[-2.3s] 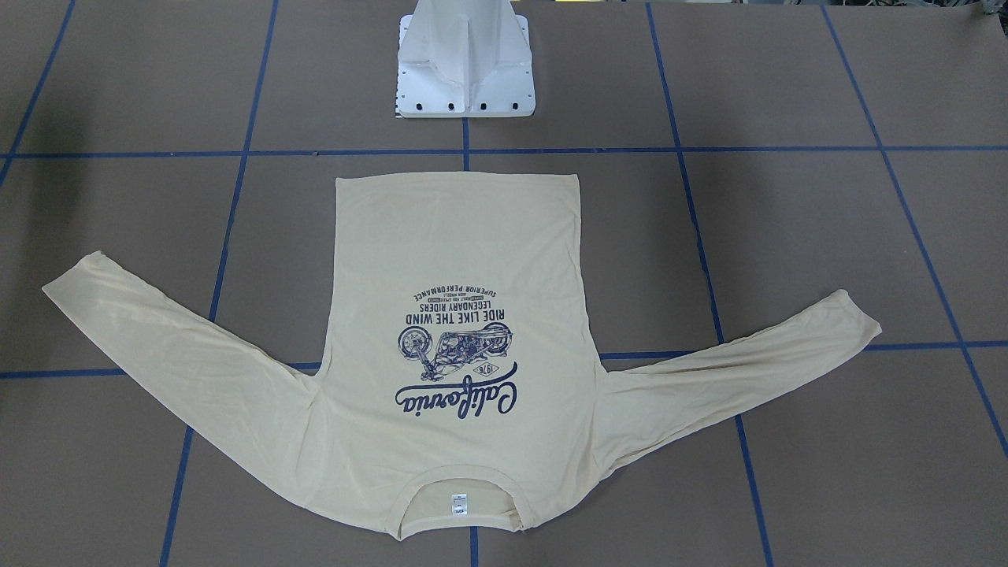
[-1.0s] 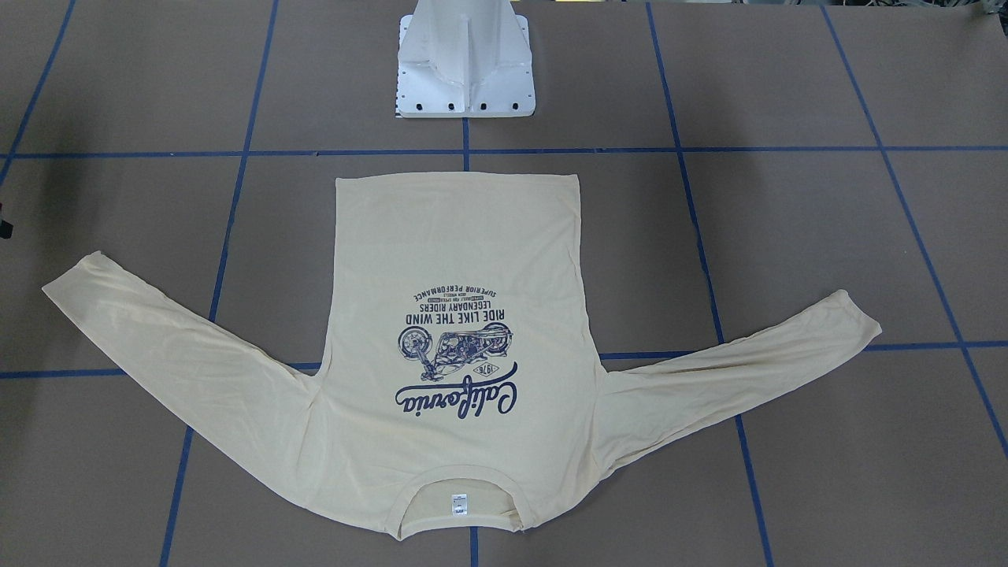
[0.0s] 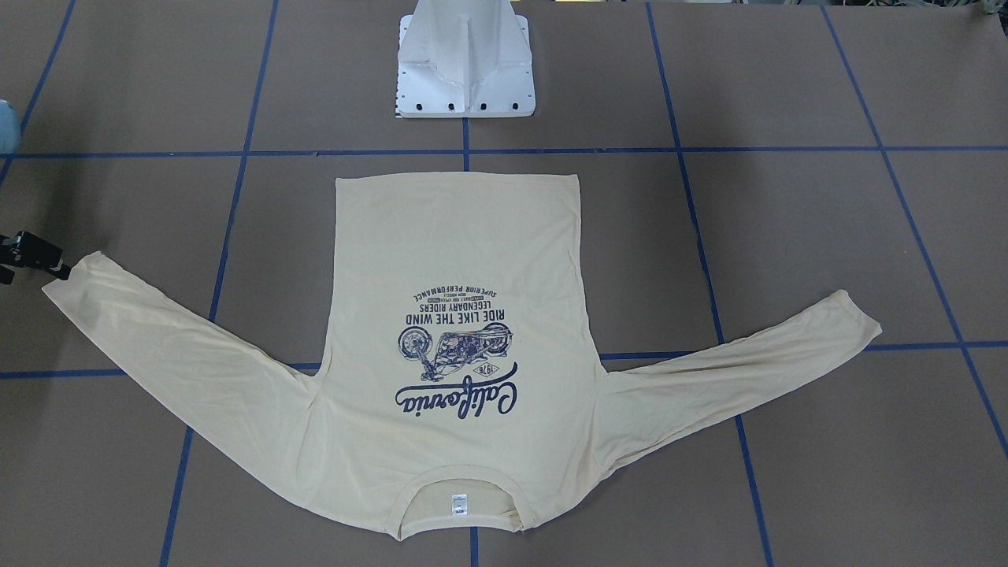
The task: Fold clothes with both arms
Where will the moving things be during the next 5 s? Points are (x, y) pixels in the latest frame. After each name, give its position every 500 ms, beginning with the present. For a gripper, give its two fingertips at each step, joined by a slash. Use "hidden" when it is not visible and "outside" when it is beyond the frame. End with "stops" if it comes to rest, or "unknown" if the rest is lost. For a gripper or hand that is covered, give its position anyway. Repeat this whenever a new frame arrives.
cream long-sleeve printed shirt: (457, 367) (457, 367) (457, 367) (457, 367) (457, 367) (457, 367) (457, 367) (458, 368) (462, 370) (473, 371) (488, 372)
robot's right gripper: (66, 277)/(14, 281) (77, 277)/(26, 278) (72, 284)/(52, 282) (72, 284)/(52, 282) (73, 282)/(34, 278) (68, 289)/(29, 285) (65, 290)/(36, 287) (55, 287)/(54, 287) (109, 288)/(109, 288) (254, 316)/(254, 316) (423, 343)/(423, 343)

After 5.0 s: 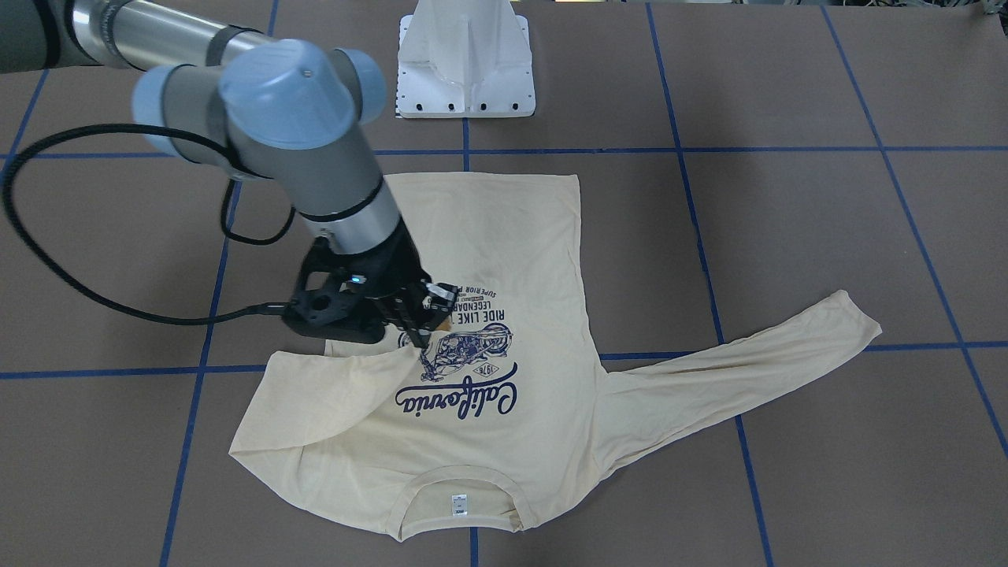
robot's left gripper: outside outside outside outside/(958, 204) (988, 317)/(931, 304) (919, 336)/(882, 326) (891, 327)/(864, 319) (888, 325)/(864, 319) (884, 327)/(861, 321) (879, 329)/(860, 324) (853, 328)/(853, 328)
robot's right gripper: (428, 344)/(428, 344) (571, 364)/(570, 364) (632, 374)/(627, 374) (653, 365)/(600, 359) (556, 333)/(494, 323) (485, 315)/(428, 308) (474, 314)/(417, 307) (460, 308)/(404, 301) (454, 308)/(398, 301) (454, 307)/(398, 300) (434, 304)/(378, 298)

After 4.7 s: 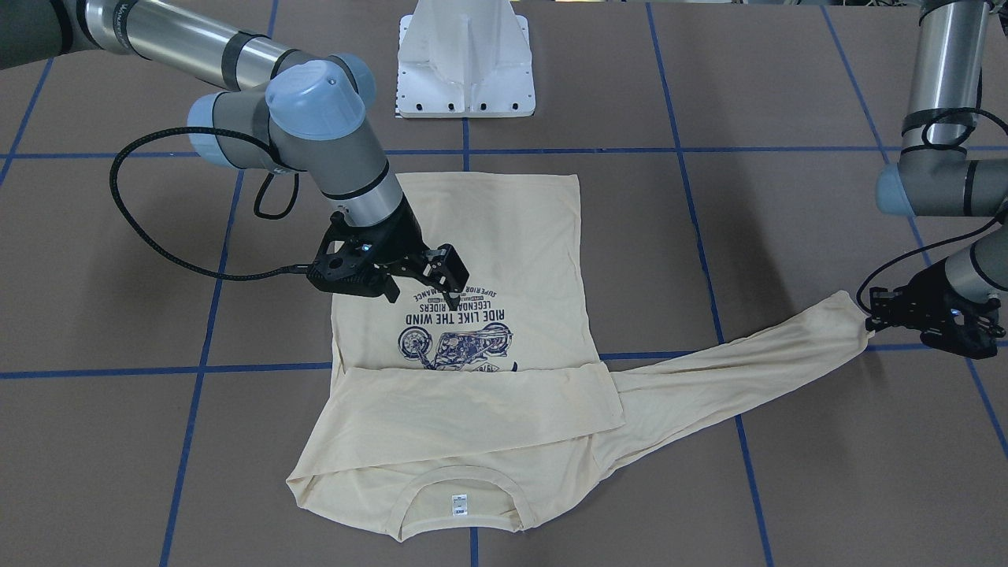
cream long-sleeve printed shirt: (496, 370) (487, 369) (477, 369) (470, 368) (463, 367) stops
robot's left gripper: (873, 329)/(862, 326) (826, 323)/(825, 323) (626, 304)/(625, 304) (424, 332)/(424, 332) (354, 346)/(354, 346) (331, 358)/(330, 358) (304, 352)/(302, 352) (328, 352)/(280, 358) (430, 315)/(376, 315) (529, 296)/(481, 290) (542, 295)/(495, 289)
robot's right gripper: (453, 307)/(398, 300) (378, 297)/(323, 292) (235, 305)/(178, 302) (148, 305)/(87, 303) (134, 301)/(74, 299) (134, 302)/(74, 300) (137, 303)/(76, 301) (187, 295)/(132, 289) (326, 230)/(282, 220) (363, 185)/(331, 171) (358, 181)/(330, 166)

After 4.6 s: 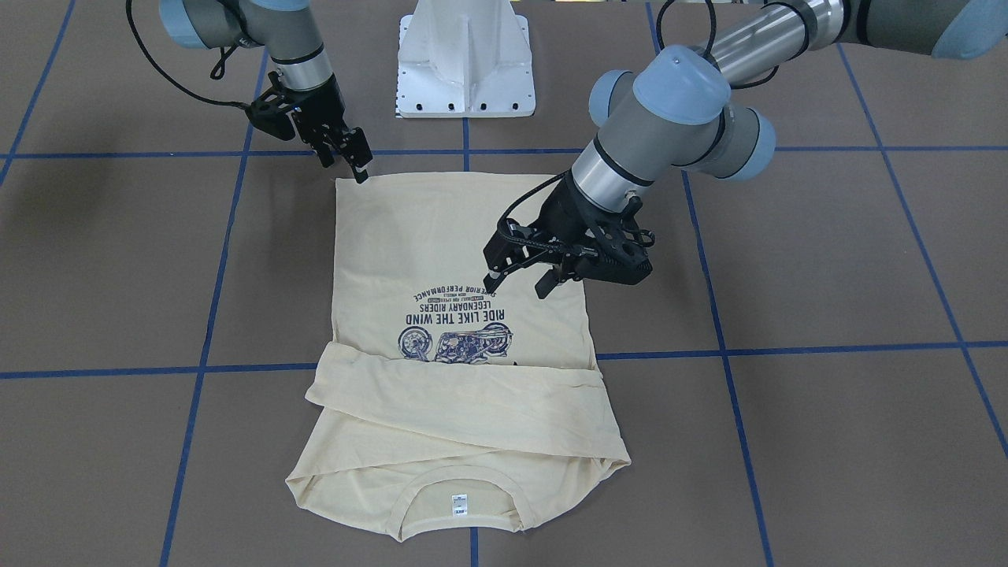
robot's left gripper: (535, 296)/(487, 290) (543, 295)/(496, 289) (544, 295)/(497, 289) (545, 296)/(498, 290) (547, 296)/(500, 291) (550, 296)/(503, 291) (590, 259)/(548, 257) (587, 205)/(550, 210) (584, 186)/(553, 193) (584, 182)/(556, 189) (578, 178)/(555, 184)
robot's right gripper: (362, 183)/(331, 168) (358, 182)/(330, 166) (354, 183)/(330, 169) (350, 184)/(331, 173) (346, 184)/(334, 177) (339, 182)/(339, 182) (334, 177)/(334, 177) (332, 170)/(332, 170) stops

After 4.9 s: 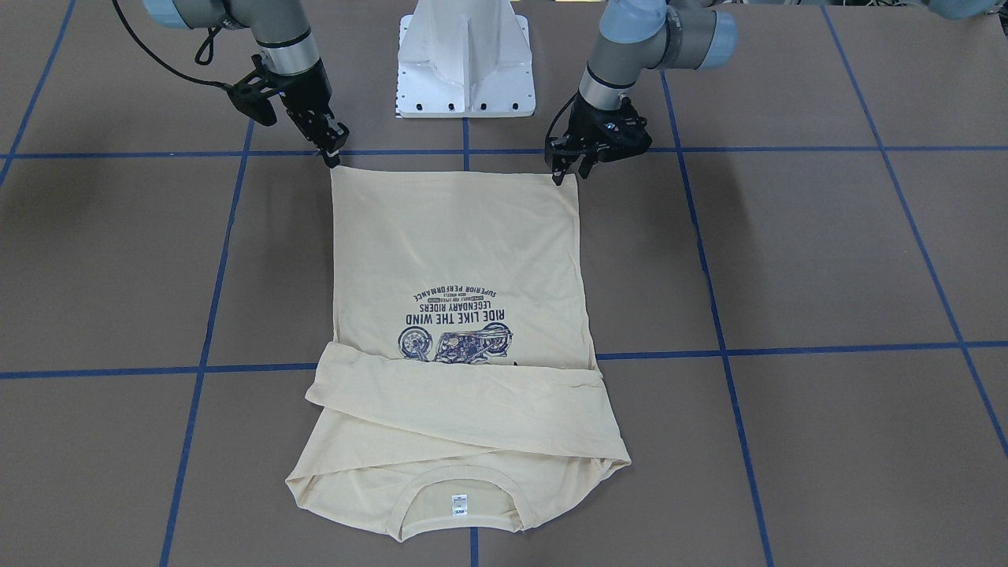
cream long-sleeve printed shirt: (460, 364) (459, 350) (458, 336) (456, 321) (451, 296) (446, 278) (446, 307) (447, 336) (449, 342) stops
robot's left gripper: (579, 179)/(555, 185) (574, 179)/(559, 183) (567, 160)/(567, 160) (556, 116)/(556, 116) (551, 82)/(551, 82) (545, 133)/(545, 133) (585, 250)/(585, 250) (600, 321)/(600, 321) (598, 388)/(597, 388) (599, 409)/(599, 409) (599, 411)/(599, 411)
robot's right gripper: (334, 167)/(334, 167) (334, 167)/(334, 167) (336, 163)/(336, 163) (335, 115)/(335, 115) (328, 73)/(328, 73) (320, 134)/(320, 134) (291, 244)/(291, 244) (284, 324)/(284, 324) (294, 381)/(294, 381) (295, 403)/(295, 403) (293, 412)/(293, 412)

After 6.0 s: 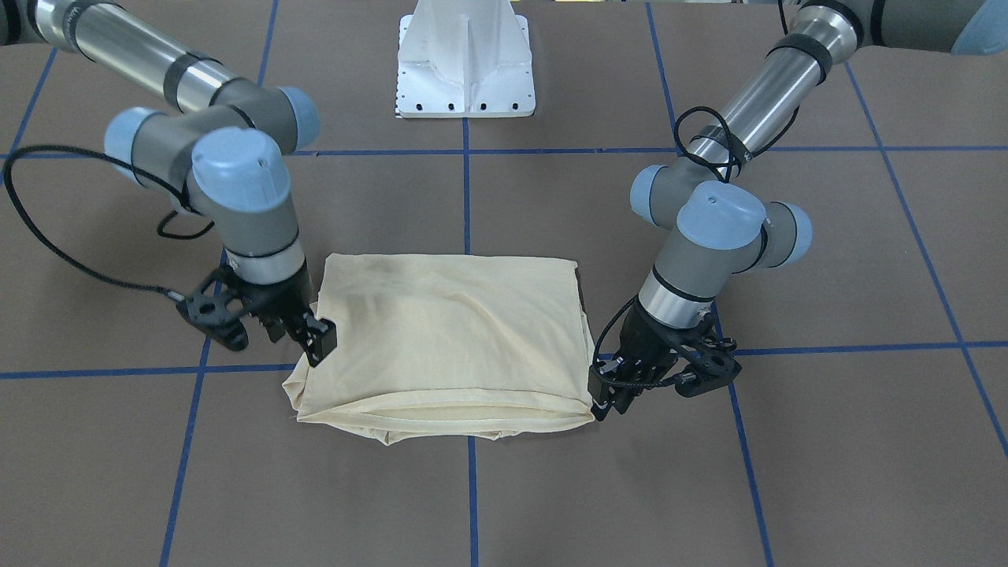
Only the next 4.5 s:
cream long-sleeve printed shirt: (449, 346) (449, 346) (449, 346) (447, 343) (430, 313) (414, 284) (399, 254) (389, 221) (384, 206) (384, 206)
robot's left gripper: (617, 411)/(597, 417) (635, 399)/(615, 404) (637, 398)/(617, 403) (643, 397)/(622, 401) (645, 396)/(624, 400) (641, 395)/(621, 399) (615, 375)/(594, 377) (577, 328)/(557, 329) (551, 259)/(530, 259) (531, 225)/(509, 227)
robot's right gripper: (316, 361)/(281, 339) (327, 256)/(298, 237) (344, 259)/(320, 240) (343, 276)/(321, 258) (341, 273)/(330, 264) (332, 215)/(331, 215) (335, 121)/(334, 121) (347, 75)/(338, 68) (360, 103)/(328, 76) (329, 203)/(296, 168)

